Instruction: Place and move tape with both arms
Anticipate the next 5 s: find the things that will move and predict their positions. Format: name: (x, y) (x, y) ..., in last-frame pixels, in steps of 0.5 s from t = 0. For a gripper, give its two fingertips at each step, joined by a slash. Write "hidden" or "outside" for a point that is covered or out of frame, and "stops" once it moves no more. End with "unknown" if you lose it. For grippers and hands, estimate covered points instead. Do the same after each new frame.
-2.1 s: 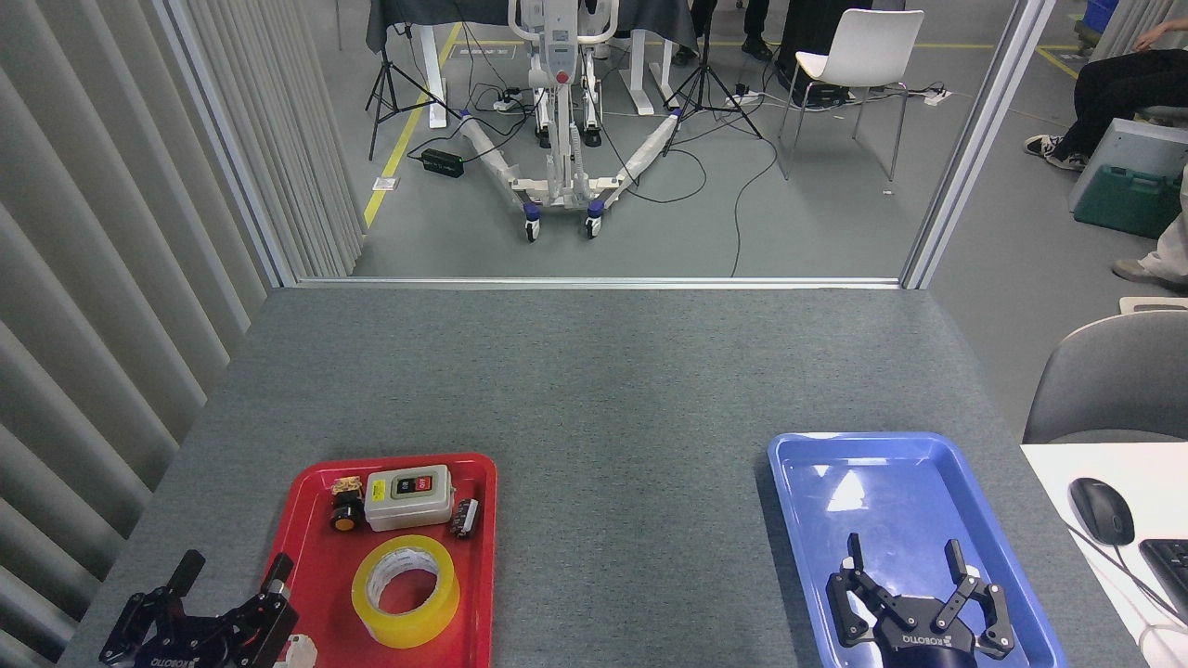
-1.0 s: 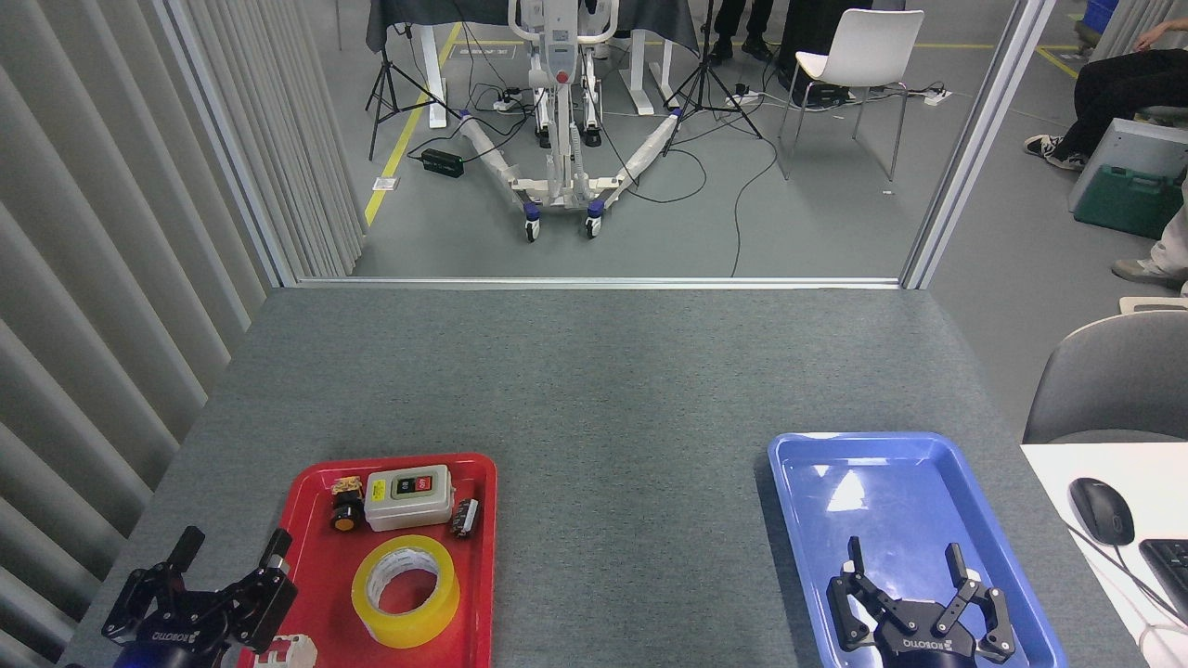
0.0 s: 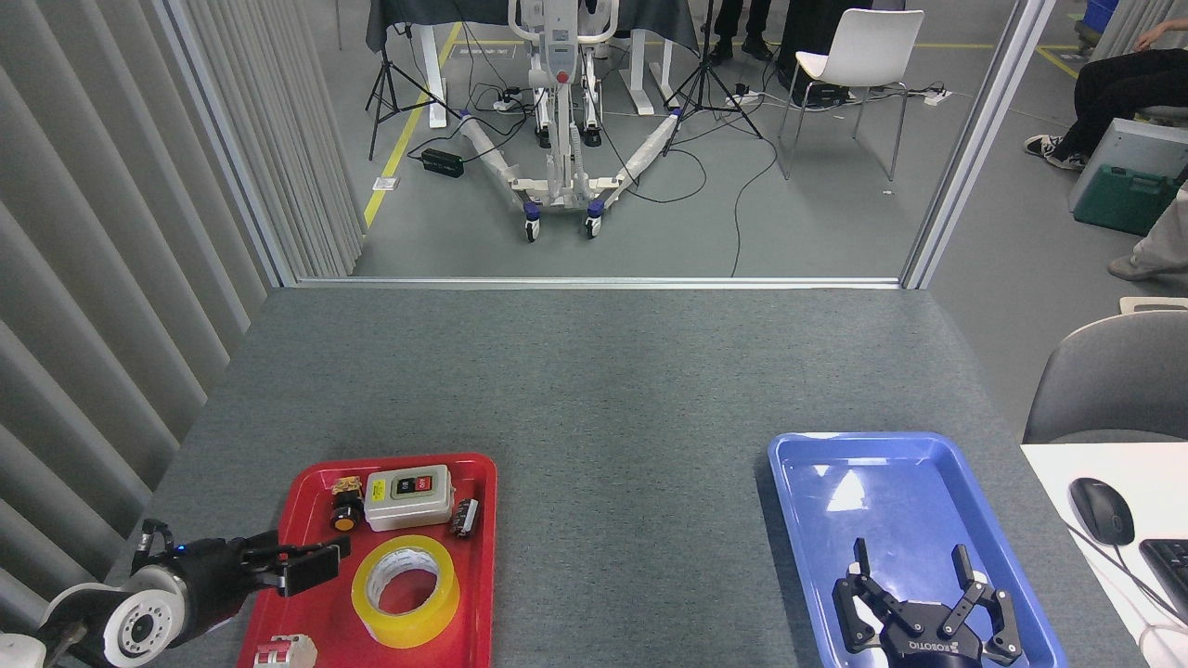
yellow tape roll: (405, 592) (405, 592) (405, 592) (405, 592) (405, 592) (406, 592) (411, 602) (418, 593) (463, 531) (550, 439) (657, 495)
robot's left gripper: (278, 538)/(344, 541) (312, 518)/(376, 539) (319, 548)/(385, 564) (325, 569)/(389, 580) (338, 578)/(392, 585) (363, 577)/(411, 585) (370, 599)/(395, 603) (388, 604)/(388, 604) (417, 499)/(417, 499) (550, 422)/(550, 422) (655, 475)/(655, 475)

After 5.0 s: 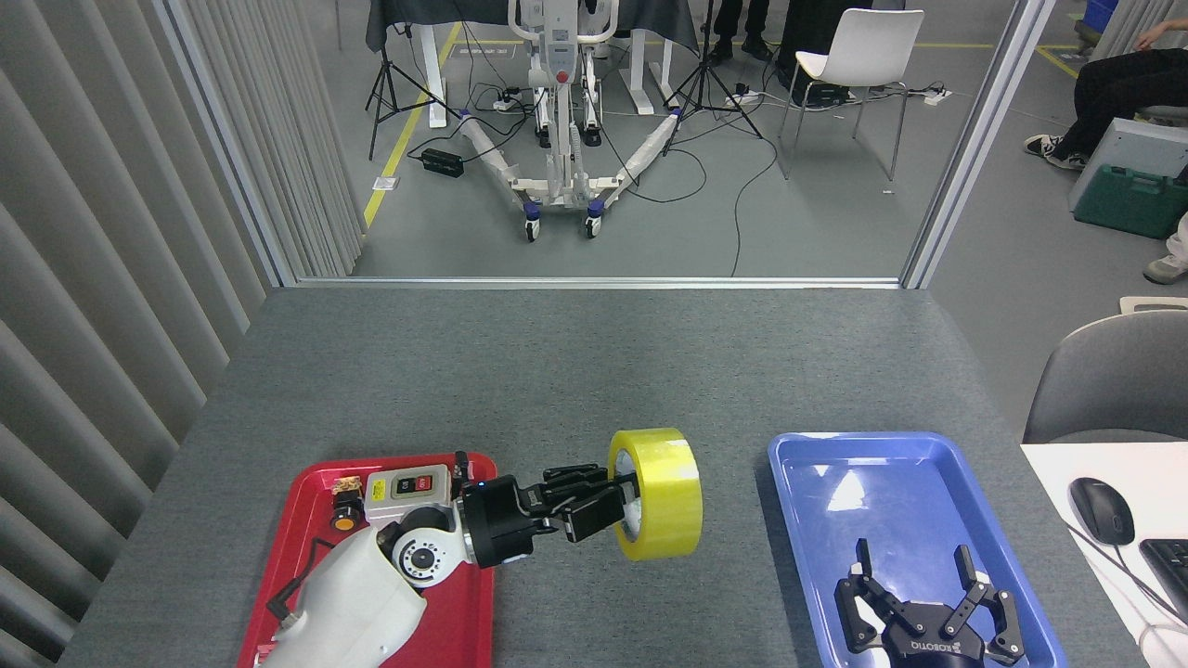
yellow tape roll: (655, 494) (711, 554) (695, 564) (697, 563) (701, 563) (722, 574) (745, 578) (755, 575) (795, 572) (889, 560) (964, 541)
robot's left gripper: (653, 474)/(653, 474) (706, 535)/(706, 535) (691, 539)/(691, 539) (703, 541)/(703, 541) (699, 531)/(699, 531) (721, 543)/(721, 543) (747, 548)/(747, 548) (750, 543)/(750, 543) (702, 498)/(724, 541) (554, 430)/(593, 440) (339, 433)/(414, 444)
robot's right gripper: (957, 547)/(865, 541) (909, 533)/(821, 533) (934, 536)/(848, 537) (874, 536)/(819, 588) (854, 549)/(805, 613) (791, 559)/(749, 643) (756, 584)/outside (710, 624)/(710, 624) (735, 601)/(735, 601) (819, 585)/(819, 585) (933, 537)/(933, 537)

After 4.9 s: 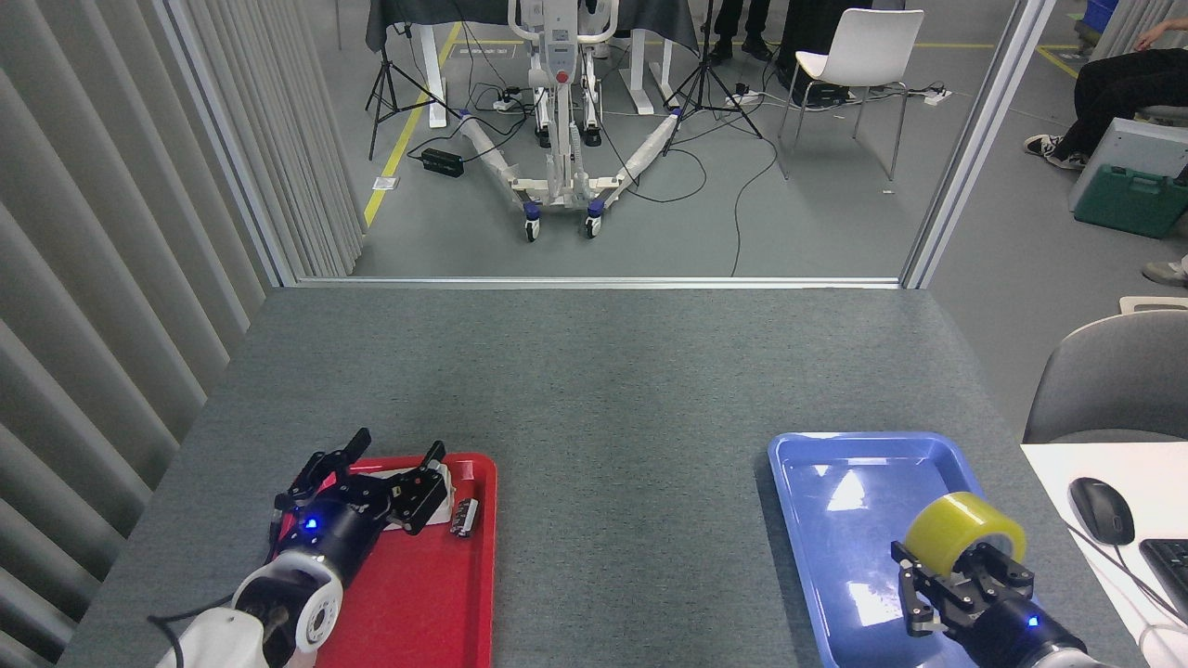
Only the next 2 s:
yellow tape roll: (963, 542) (969, 534) (941, 551) (923, 547) (923, 547)
robot's left gripper: (368, 429)/(436, 439) (313, 478)/(394, 485) (305, 492)/(389, 493) (316, 484)/(400, 484) (317, 465)/(398, 469)
robot's right gripper: (906, 542)/(906, 542) (915, 534)/(915, 534) (942, 544)/(871, 550) (962, 518)/(889, 523) (1009, 508)/(927, 509)

